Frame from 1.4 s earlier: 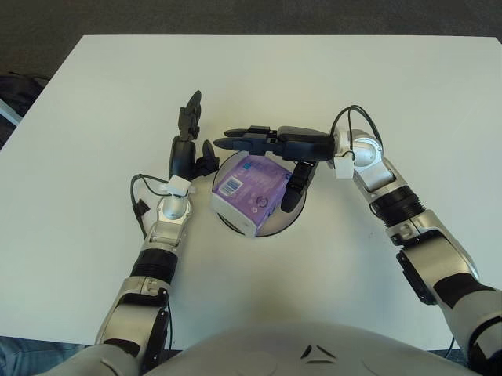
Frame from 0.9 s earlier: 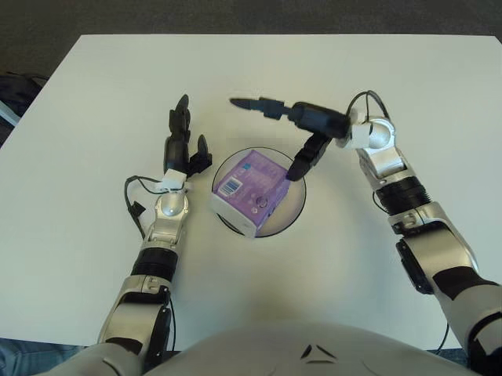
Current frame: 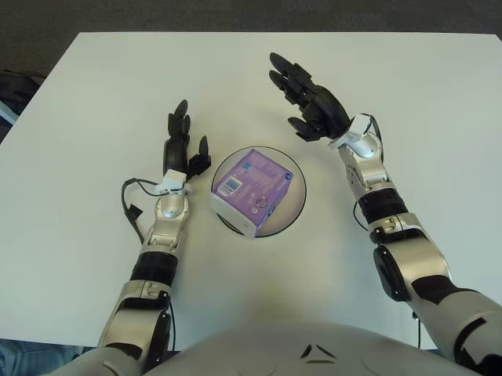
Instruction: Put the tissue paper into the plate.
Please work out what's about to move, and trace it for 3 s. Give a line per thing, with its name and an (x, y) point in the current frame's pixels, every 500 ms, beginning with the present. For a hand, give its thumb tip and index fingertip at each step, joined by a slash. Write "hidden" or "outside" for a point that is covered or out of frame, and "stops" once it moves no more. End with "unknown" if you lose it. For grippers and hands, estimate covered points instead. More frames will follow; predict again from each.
right robot hand: (289, 120)/(271, 54) (302, 136)/(290, 74) (314, 151)/(309, 93) (321, 158)/(321, 100) (327, 162)/(332, 104) (333, 167)/(343, 107) (328, 159)/(341, 117)

